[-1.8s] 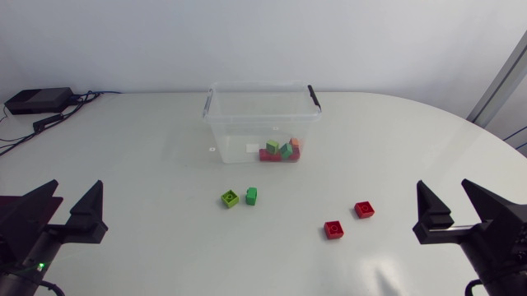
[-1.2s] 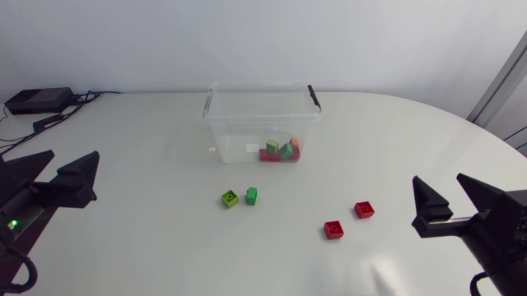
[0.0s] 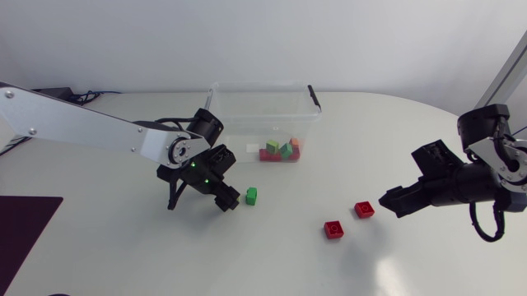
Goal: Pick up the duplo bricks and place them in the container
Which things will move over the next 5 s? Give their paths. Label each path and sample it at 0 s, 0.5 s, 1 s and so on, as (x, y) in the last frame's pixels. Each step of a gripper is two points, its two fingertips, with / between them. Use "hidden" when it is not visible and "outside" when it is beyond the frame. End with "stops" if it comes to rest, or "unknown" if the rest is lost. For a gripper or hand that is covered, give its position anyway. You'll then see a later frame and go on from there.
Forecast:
lime green duplo brick: (230, 198) (232, 161) (234, 125) (236, 100) (237, 121) (238, 143) (238, 147) hidden (238, 147) stops
green duplo brick: (251, 196) (251, 196) (251, 196) (251, 196) (251, 196) (251, 196) (251, 196) (251, 196) (251, 196) (252, 154) (253, 129)
red duplo brick: (364, 210) (364, 210) (363, 211) (358, 201) (329, 150) (301, 100) (274, 135) stops
robot's left gripper: (219, 192)/(235, 207) (226, 197)/(233, 204) (214, 141)/(223, 147) (233, 101)/(243, 105) (209, 72)/(237, 79) (200, 113)/(224, 135) (230, 162)/(240, 193) (251, 169)/(250, 201) (256, 188)/(252, 209) (249, 187)/(248, 197) (253, 85)/(260, 94)
robot's right gripper: (376, 206)/(404, 195) (361, 217)/(384, 205) (354, 215)/(373, 207) (357, 215)/(366, 210) (336, 154)/(346, 149) (297, 98)/(307, 94) (271, 97)/(295, 88) (311, 140)/(336, 119) (326, 196)/(348, 174) (331, 230)/(357, 215) (325, 233)/(352, 223)

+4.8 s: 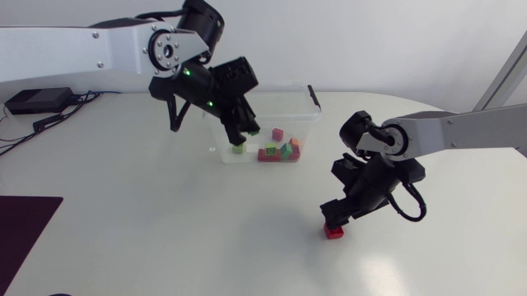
green duplo brick: (253, 129) hidden (242, 140) stops
red duplo brick: (333, 229) (333, 230) (341, 216) (317, 140) (289, 95) (271, 129) (268, 139) stops
robot's left gripper: (254, 122)/(258, 132) (253, 89)/(261, 96) (220, 72)/(247, 85) (136, 27)/(180, 39) (103, 87)/(149, 101) (72, 122)/(122, 133) (64, 149)/(114, 158) (56, 162)/(107, 169) (53, 170)/(104, 177) (58, 177)/(106, 181) (68, 182)/(115, 187)
robot's right gripper: (327, 233)/(354, 221) (319, 236)/(341, 227) (334, 232)/(344, 226) (307, 140)/(319, 136) (280, 92)/(291, 89) (284, 94)/(314, 84) (309, 201)/(336, 180) (325, 287)/(343, 249) outside/(345, 294) outside outside

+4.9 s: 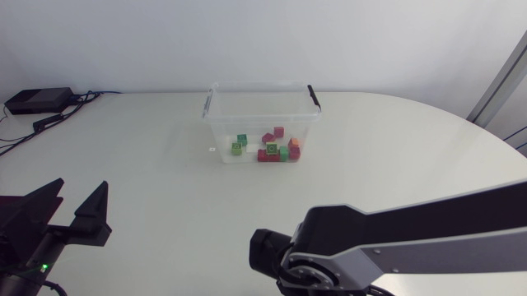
light blue duplo brick: hidden (329, 245) (307, 184) (275, 111) (257, 144) (248, 149) stops
robot's right gripper: outside outside (295, 159)/(308, 153) (270, 94)/(282, 92) (259, 105)/(288, 98) (273, 250)/(302, 219) outside outside outside/(323, 271) outside outside

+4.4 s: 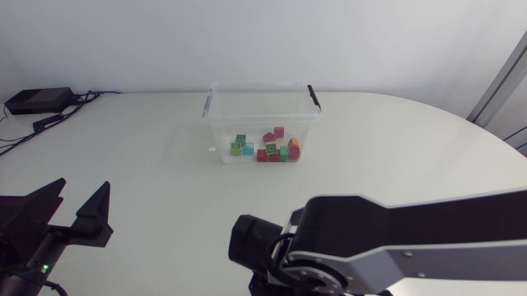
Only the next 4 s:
robot's right gripper: outside outside outside/(304, 294) (279, 128)/(290, 122) (259, 105)/(278, 98) (324, 81)/(360, 74) (402, 123)/(442, 121) (428, 154)/(475, 153) (426, 167)/(474, 165)

